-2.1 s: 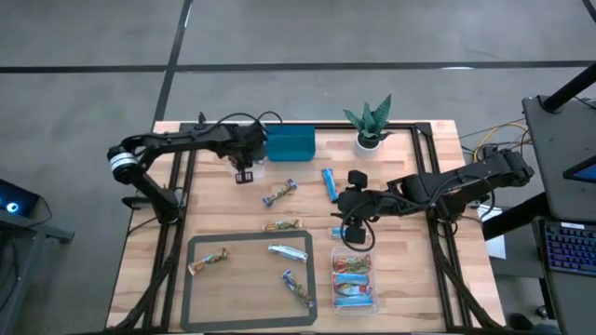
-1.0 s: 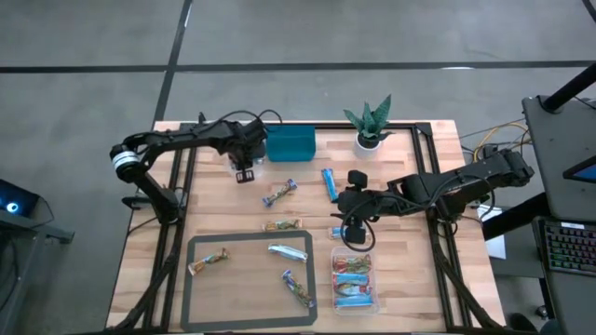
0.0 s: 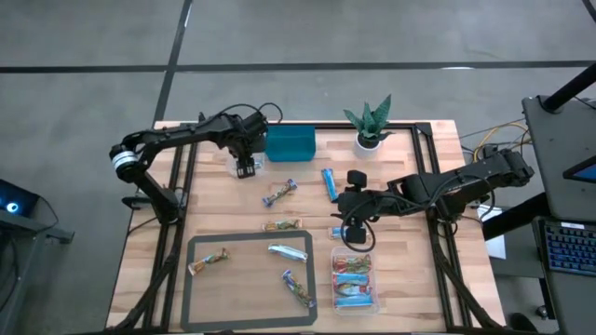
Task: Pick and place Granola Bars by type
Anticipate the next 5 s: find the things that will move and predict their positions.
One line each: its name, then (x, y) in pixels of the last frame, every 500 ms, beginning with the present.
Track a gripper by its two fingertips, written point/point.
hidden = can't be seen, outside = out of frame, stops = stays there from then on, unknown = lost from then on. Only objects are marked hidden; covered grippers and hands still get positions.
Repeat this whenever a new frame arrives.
blue granola bar: (347, 232) (347, 232) (347, 232) (347, 232) (347, 232) (347, 232) (347, 232) (347, 233) (345, 232) (330, 226) (310, 219)
robot's left gripper: (247, 154)/(248, 162) (249, 146)/(252, 154) (251, 155)/(255, 163) (268, 184)/(269, 192) (273, 215)/(274, 224) (274, 218)/(275, 227) (274, 217)/(275, 227) (274, 218)/(275, 227) (274, 218)/(276, 227) (276, 217)/(276, 226) (278, 208)/(278, 219)
robot's right gripper: (331, 214)/(332, 204) (330, 213)/(330, 202) (332, 209)/(332, 198) (351, 219)/(350, 208) (356, 226)/(355, 216) (354, 231)/(354, 222) (350, 236)/(350, 227) (350, 238)/(350, 231) (348, 233)/(348, 233) (336, 230)/(336, 230) (315, 220)/(315, 220)

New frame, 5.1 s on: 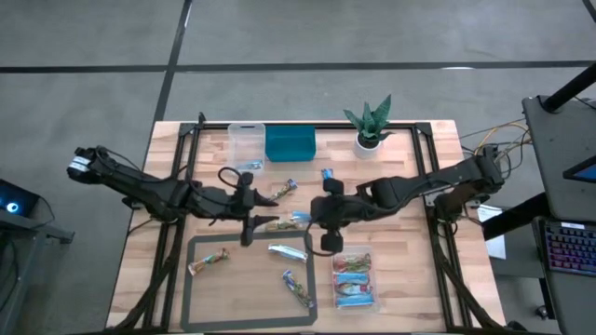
blue granola bar: (306, 218) (298, 208) (289, 197) (285, 195) (280, 189) (270, 172) (255, 140) (248, 144) (247, 150) (247, 155) (247, 158)
robot's left gripper: (278, 205)/(279, 216) (282, 198)/(282, 209) (282, 187)/(283, 199) (283, 187)/(283, 198) (283, 191)/(283, 193) (281, 172)/(281, 173) (261, 133)/(261, 134) (254, 138)/(254, 139) (252, 148)/(252, 148) (250, 152)/(250, 153) (250, 155)/(250, 157)
robot's right gripper: (312, 219)/(312, 219) (299, 205)/(299, 204) (289, 200)/(289, 200) (284, 199)/(284, 199) (284, 200)/(284, 199) (302, 190)/(305, 176) (316, 193)/(319, 178) (308, 199)/(310, 185) stops

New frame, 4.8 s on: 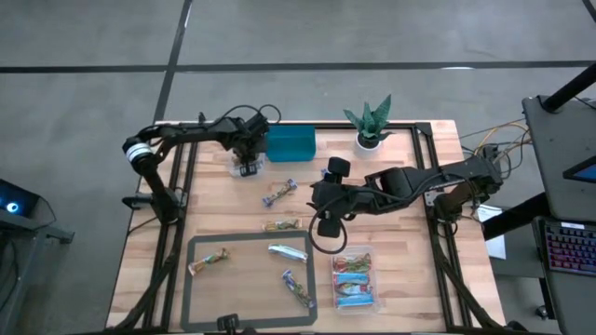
robot's left gripper: (250, 156)/(250, 157) (250, 155)/(250, 158) (248, 155)/(249, 158) (250, 140)/(253, 151) (253, 143)/(257, 155) (249, 159)/(250, 173) (256, 189)/(259, 205) (264, 208)/(267, 222) (268, 217)/(270, 231) stops
robot's right gripper: (308, 202)/(311, 188) (308, 202)/(311, 188) (308, 202)/(311, 188) (308, 203)/(311, 188) (307, 202)/(310, 188) (299, 207)/(302, 193) (296, 208)/(298, 194) (302, 210)/(304, 196) (310, 211)/(313, 198) (314, 215)/(317, 201) (315, 219)/(318, 206)

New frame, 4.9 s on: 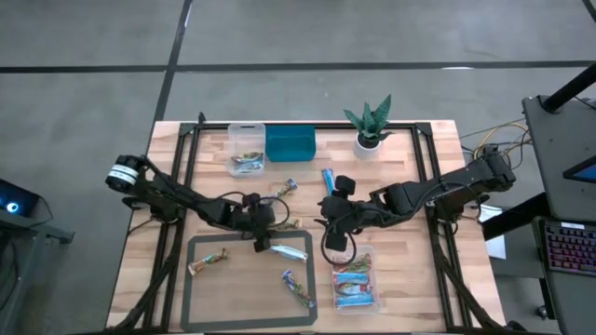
green and gold granola bar: (282, 224) (283, 222) (284, 219) (285, 217) (284, 183) (266, 141) (260, 139) (253, 136) (248, 138) (247, 146) (247, 148)
robot's left gripper: (272, 218)/(275, 230) (271, 221)/(273, 231) (272, 224)/(273, 226) (275, 218)/(276, 219) (273, 187)/(274, 189) (253, 148)/(254, 149) (238, 138)/(239, 139) (238, 141)/(239, 142) (239, 140)/(239, 141) (240, 150)/(240, 151) (239, 146)/(242, 150)

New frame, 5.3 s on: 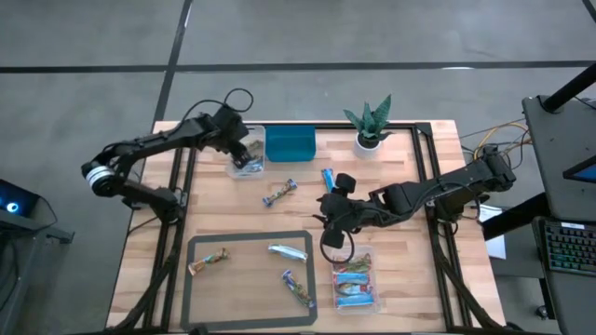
robot's left gripper: (241, 145)/(245, 150) (247, 149)/(250, 154) (240, 171)/(240, 177) (233, 183)/(232, 189) (233, 178)/(234, 185) (234, 175)/(236, 181) stops
robot's right gripper: (314, 214)/(317, 201) (313, 214)/(317, 201) (313, 214)/(316, 201) (312, 211)/(316, 199) (310, 211)/(313, 198) (310, 212)/(313, 199) (318, 193)/(325, 183) (333, 172)/(343, 166) (337, 175)/(347, 170) (334, 175)/(343, 171) (324, 182)/(334, 180)

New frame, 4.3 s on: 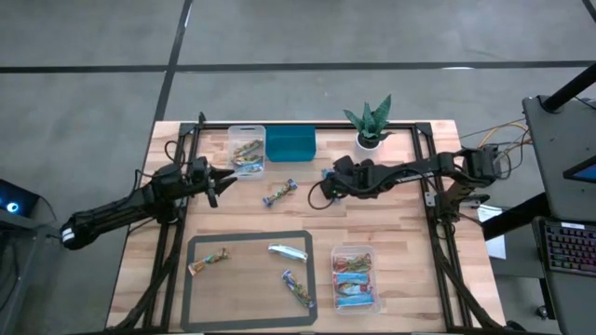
bright blue granola bar: (331, 185) (331, 185) (331, 185) (331, 185) (330, 182) (326, 169) (320, 150) (315, 132) (310, 135) (305, 138) (303, 140)
robot's right gripper: (335, 175)/(344, 171) (329, 180)/(339, 177) (327, 184)/(337, 182) (326, 188)/(336, 186) (331, 184)/(332, 183) (323, 177)/(323, 177) (307, 158)/(307, 158) (314, 130)/(314, 130) (306, 127)/(307, 127) (300, 134)/(300, 134) (305, 141)/(305, 141)

